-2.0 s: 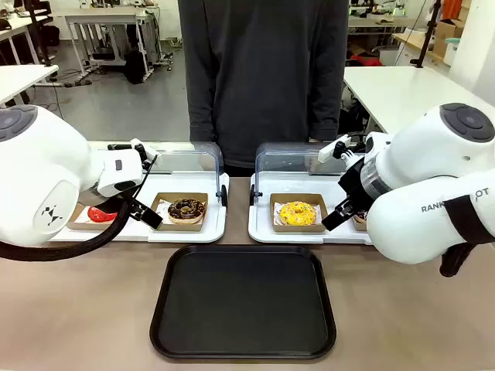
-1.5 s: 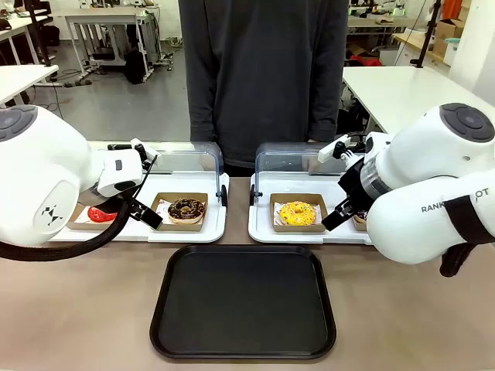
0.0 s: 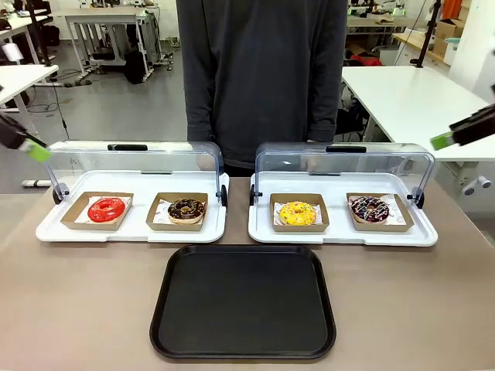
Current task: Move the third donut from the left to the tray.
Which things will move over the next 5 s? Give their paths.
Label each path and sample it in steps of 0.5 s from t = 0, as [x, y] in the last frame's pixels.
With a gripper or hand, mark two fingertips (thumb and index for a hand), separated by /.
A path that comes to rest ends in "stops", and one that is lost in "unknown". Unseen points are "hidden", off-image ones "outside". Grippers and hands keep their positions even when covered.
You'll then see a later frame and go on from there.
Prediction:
robot's left gripper: [40, 164]/[39, 154] outside/[1, 143] outside/[6, 138] stops
robot's right gripper: [450, 133]/[433, 145] [480, 129]/[472, 139] [490, 124]/[486, 131] [492, 126]/[488, 132] stops

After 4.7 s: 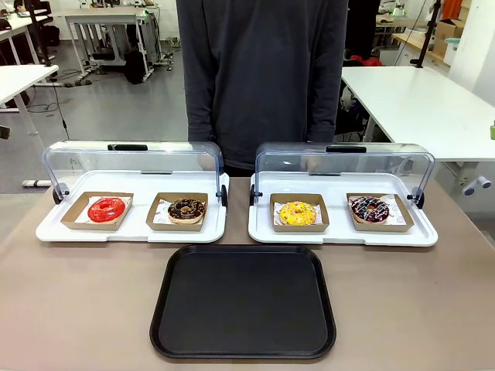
hand on the left: [211, 166]/[206, 172] [211, 166]/[206, 172] [212, 166]/[206, 172] [212, 166]/[207, 172] [212, 166]/[206, 172] [211, 166]/[205, 172] [208, 166]/[203, 172] [190, 167]/[184, 173] [181, 167]/[175, 173] [192, 167]/[186, 173] [205, 166]/[200, 172]
hand on the right: [306, 165]/[310, 172] [306, 165]/[310, 172] [306, 165]/[311, 172] [306, 165]/[311, 172] [306, 148]/[307, 156] [305, 117]/[297, 128] [300, 128]/[295, 148] [295, 131]/[295, 149] stops
robot's right gripper: [493, 127]/[490, 133] [493, 127]/[490, 133] [493, 127]/[490, 133] [493, 127]/[490, 133] [493, 128]/[490, 133] [493, 128]/[490, 133] [493, 128]/[490, 133] [493, 128]/[490, 133] [493, 128]/[490, 133] [492, 127]/[488, 133] [422, 117]/[418, 138]

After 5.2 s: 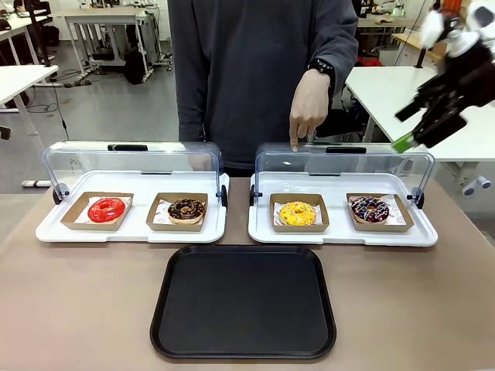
robot's right gripper: [394, 123]/[391, 151] [356, 172]/[360, 209] [338, 185]/[340, 221] [332, 192]/[333, 227] [333, 190]/[334, 225] [326, 194]/[327, 226] [321, 201]/[323, 231] [319, 204]/[321, 233] [317, 212]/[319, 233] [319, 221]/[320, 233] [319, 226]/[319, 230]

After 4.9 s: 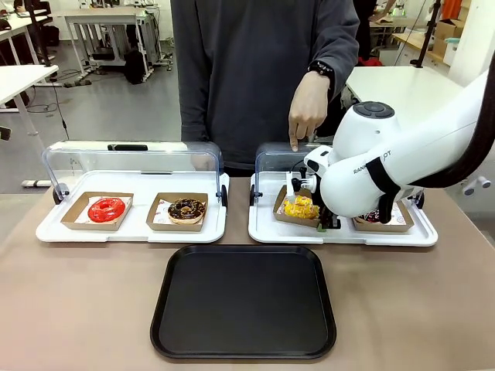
yellow donut in cardboard box: [301, 207] [300, 206] [297, 199] [295, 192] [284, 203] [261, 225] [248, 244] [244, 259] [241, 272] [242, 276] [242, 279]
hand on the right: [295, 133]/[295, 151] [295, 124]/[293, 140] [303, 146]/[304, 157] [306, 164]/[310, 172] stops
robot's right gripper: [319, 225]/[320, 231] [319, 226]/[319, 227] [317, 223]/[317, 224] [317, 208]/[317, 209] [314, 230]/[314, 231] [288, 246]/[288, 247] [278, 274]/[278, 275] [274, 288]/[275, 289] [268, 302]/[268, 303] [267, 308]/[267, 309] [265, 305]/[268, 319]

